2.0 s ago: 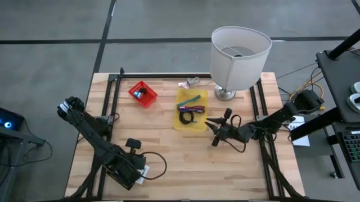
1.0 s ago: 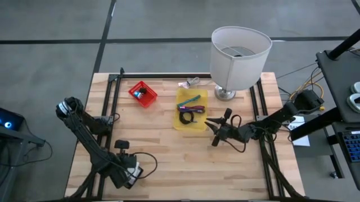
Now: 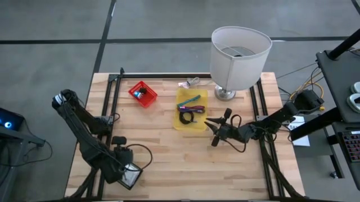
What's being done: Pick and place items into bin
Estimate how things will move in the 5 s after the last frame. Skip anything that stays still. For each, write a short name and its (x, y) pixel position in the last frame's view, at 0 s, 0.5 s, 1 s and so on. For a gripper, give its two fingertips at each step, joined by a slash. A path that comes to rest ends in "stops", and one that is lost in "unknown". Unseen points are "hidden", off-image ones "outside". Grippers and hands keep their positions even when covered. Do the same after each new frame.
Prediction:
robot's left gripper: (128, 158)/(127, 164) (142, 131)/(143, 137) (155, 132)/(156, 138) (164, 128)/(164, 134) (170, 123)/(169, 129) (176, 121)/(175, 127) (181, 117)/(180, 123) (180, 113)/(179, 119) (180, 113)/(179, 119) (180, 112)/(179, 118) (178, 113)/(178, 116)

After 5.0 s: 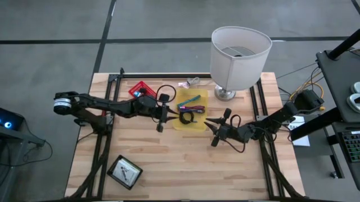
robot's left gripper: (178, 113)/(178, 116) (171, 113)/(171, 113) (163, 112)/(163, 112) (159, 111)/(159, 111) (153, 113)/(153, 113) (150, 114)/(150, 114) (148, 113)/(148, 113) (144, 117)/(144, 117) stops
robot's right gripper: (204, 121)/(205, 119) (204, 121)/(205, 119) (204, 121)/(205, 119) (204, 121)/(205, 119) (204, 121)/(205, 119) (204, 121)/(205, 119) (204, 122)/(205, 119) (203, 125)/(203, 123) (198, 127)/(198, 124) (215, 118)/(215, 118) (221, 115)/(221, 115)

